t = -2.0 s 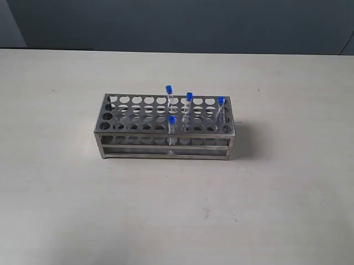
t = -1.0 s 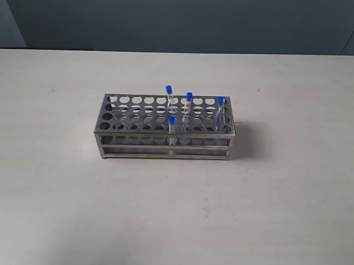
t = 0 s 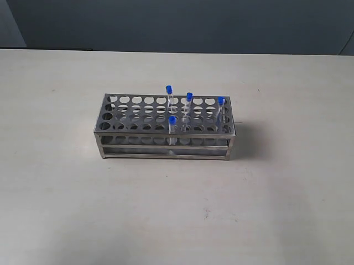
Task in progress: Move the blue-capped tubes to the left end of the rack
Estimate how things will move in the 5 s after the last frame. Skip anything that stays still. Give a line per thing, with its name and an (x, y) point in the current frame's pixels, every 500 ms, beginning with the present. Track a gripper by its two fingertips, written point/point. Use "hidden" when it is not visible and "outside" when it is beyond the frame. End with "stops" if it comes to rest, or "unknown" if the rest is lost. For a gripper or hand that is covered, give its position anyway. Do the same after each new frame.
blue-capped clear tube: (219, 115) (219, 115) (219, 115) (219, 113) (219, 107) (219, 102) (197, 71) (133, 75) (114, 85) (112, 96) (112, 103)
robot's right gripper: outside outside (300, 37)/(300, 37) (220, 83)/(239, 73) (210, 101)/(228, 93) (217, 105)/(223, 102) (202, 65)/(210, 61) (114, 62)/(120, 58) (100, 68)/(106, 64) (100, 86)/(106, 82) (101, 97)/(107, 93)

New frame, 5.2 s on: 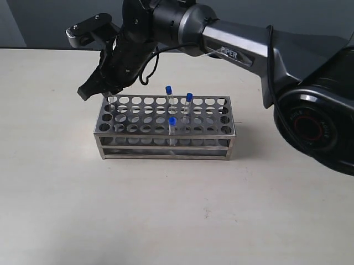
blue-capped clear tube: (172, 134) (172, 134) (172, 134) (172, 134) (172, 134) (172, 134) (170, 119) (165, 101) (123, 83) (114, 94) (111, 101)
robot's right gripper: (101, 97)/(107, 94) (98, 104)/(110, 97) (89, 102)/(109, 94) (127, 80)/(147, 69) (155, 114)/(174, 103) (159, 130)/(178, 119) (167, 133)/(173, 129) (161, 98)/(168, 94) (118, 80)/(125, 75) (110, 90)/(116, 86) (106, 102)/(112, 98)

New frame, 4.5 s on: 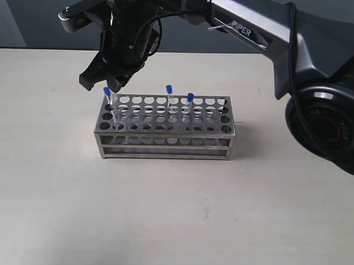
blue-capped clear tube: (114, 94) (111, 101) (109, 108) (110, 113) stops
blue-capped clear tube: (171, 104) (171, 104) (171, 104) (171, 104) (171, 104) (171, 104) (171, 104) (171, 104) (168, 93) (140, 86) (110, 98)
robot's right gripper: (110, 90)/(116, 86) (106, 102)/(112, 98) (96, 98)/(102, 95) (93, 103)/(103, 98) (94, 101)/(105, 96) (135, 67)/(149, 55) (151, 65)/(166, 58) (163, 95)/(177, 87) (167, 87)/(173, 84) (133, 74)/(139, 70) (98, 90)/(104, 85)

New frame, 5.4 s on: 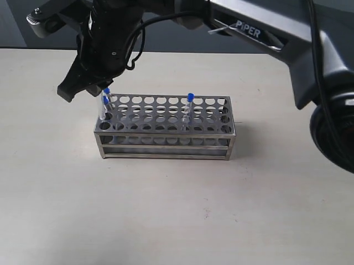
blue-capped clear tube: (100, 100) (95, 103) (108, 114) (109, 116) (112, 123) stops
blue-capped clear tube: (186, 112) (186, 112) (186, 112) (186, 112) (186, 112) (186, 112) (187, 112) (187, 111) (187, 102) (188, 83) (157, 79)
robot's right gripper: (88, 94)/(94, 88) (84, 96)/(90, 91) (99, 105)/(105, 100) (98, 105)/(107, 99) (100, 95)/(112, 85) (165, 79)/(178, 71) (177, 95)/(190, 88) (186, 103)/(193, 100) (183, 91)/(189, 88) (185, 69)/(191, 67) (150, 62)/(156, 59)

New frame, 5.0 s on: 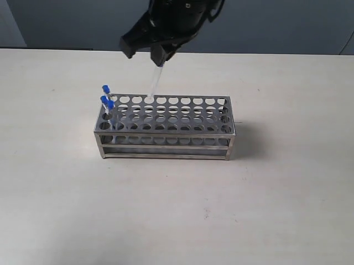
blue-capped clear tube: (157, 79) (117, 93) (102, 100) (103, 101) (103, 100) (105, 102) (108, 114) (103, 123) (103, 127) (105, 130) (107, 133)
robot's right gripper: (150, 62)/(156, 59) (97, 78)/(103, 74) (97, 90)/(103, 85) (98, 90)/(104, 86) (96, 85)/(102, 81) (101, 93)/(107, 89) (103, 99)/(109, 94) (81, 105)/(87, 101) (86, 119)/(91, 115) (89, 123)/(95, 119) (84, 126)/(101, 115)

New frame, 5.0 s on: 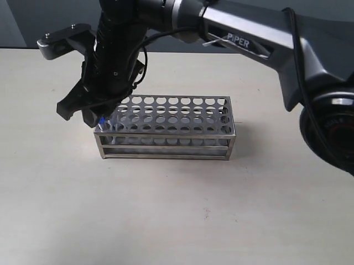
robot's right gripper: (84, 126)/(101, 115) (86, 79)/(105, 67) outside outside outside outside outside outside stops

